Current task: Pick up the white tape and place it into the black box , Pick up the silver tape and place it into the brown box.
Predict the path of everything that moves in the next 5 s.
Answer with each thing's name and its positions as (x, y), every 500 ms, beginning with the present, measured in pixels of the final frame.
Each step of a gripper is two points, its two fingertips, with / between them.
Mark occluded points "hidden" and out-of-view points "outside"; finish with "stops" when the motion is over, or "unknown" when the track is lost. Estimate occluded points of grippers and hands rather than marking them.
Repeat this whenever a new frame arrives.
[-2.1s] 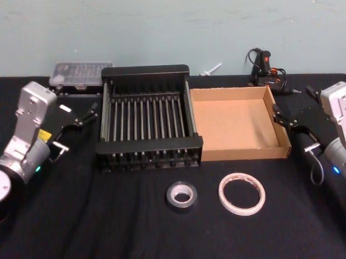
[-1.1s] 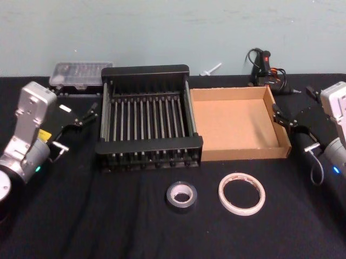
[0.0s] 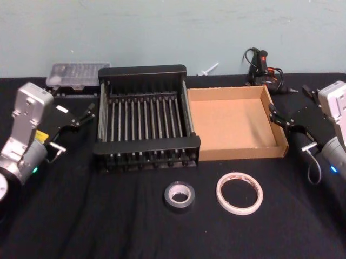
robot's right gripper: (274, 104)/(305, 89) (269, 109)/(301, 94) (257, 135)/(287, 119) (252, 166)/(281, 151) (249, 184)/(277, 169) (245, 191)/(272, 176) (243, 195)/(270, 179) (243, 197)/(270, 182) (244, 197)/(269, 182) (249, 193)/(263, 185) (255, 191)/(260, 188)

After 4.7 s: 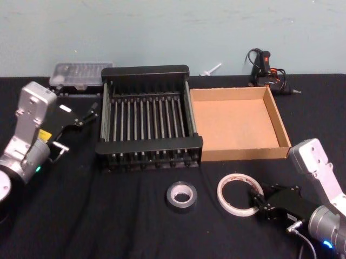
white tape roll: (241, 195) (242, 202) (245, 188) (249, 174) (236, 142) (219, 106) (197, 78) (161, 86) (154, 103) (159, 116) (161, 119)
robot's right gripper: (253, 191)/(261, 187) (256, 191)/(260, 188) (258, 184)/(260, 182) (262, 163)/(265, 161) (272, 115)/(276, 113) (255, 76)/(259, 74) (211, 59)/(214, 56) (171, 71)/(174, 68) (166, 82)/(168, 80) (161, 84)/(170, 75) (156, 89)/(175, 69)

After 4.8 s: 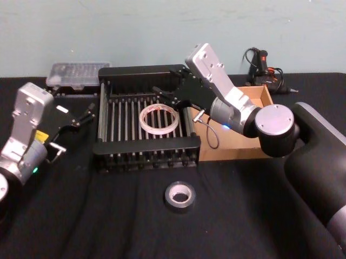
robot's right gripper: (158, 87)/(173, 71) (155, 91)/(177, 68) (160, 90)/(182, 67) (184, 96)/(209, 73) (208, 123)/(234, 102) (211, 160)/(236, 139) (193, 186)/(216, 164) (179, 193)/(201, 169) (177, 192)/(199, 169) (177, 192)/(199, 169) (180, 189)/(196, 172)

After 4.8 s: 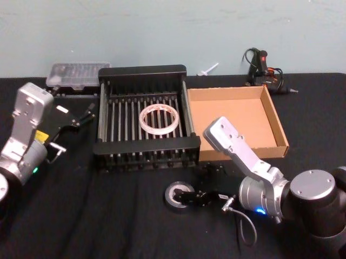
silver tape roll: (181, 197) (180, 196) (183, 194) (184, 187) (208, 160) (229, 132) (235, 100) (229, 98) (225, 103) (224, 110) (224, 117)
robot's right gripper: (178, 191)/(198, 170) (183, 185)/(193, 175) (187, 182)/(191, 178) (189, 174)/(192, 170) (207, 157)/(211, 153) (243, 116)/(247, 112) (247, 86)/(252, 84) (234, 86)/(238, 84) (230, 95)/(234, 93) (227, 96)/(236, 91) (220, 98)/(242, 88)

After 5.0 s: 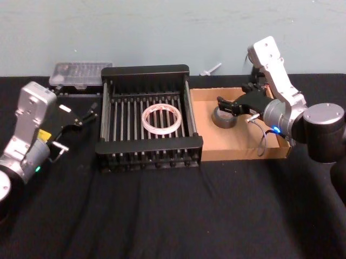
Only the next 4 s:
robot's right gripper: (220, 98)/(242, 88) (218, 100)/(244, 87) (223, 96)/(250, 83) (248, 88)/(279, 77) (252, 103)/(283, 91) stops

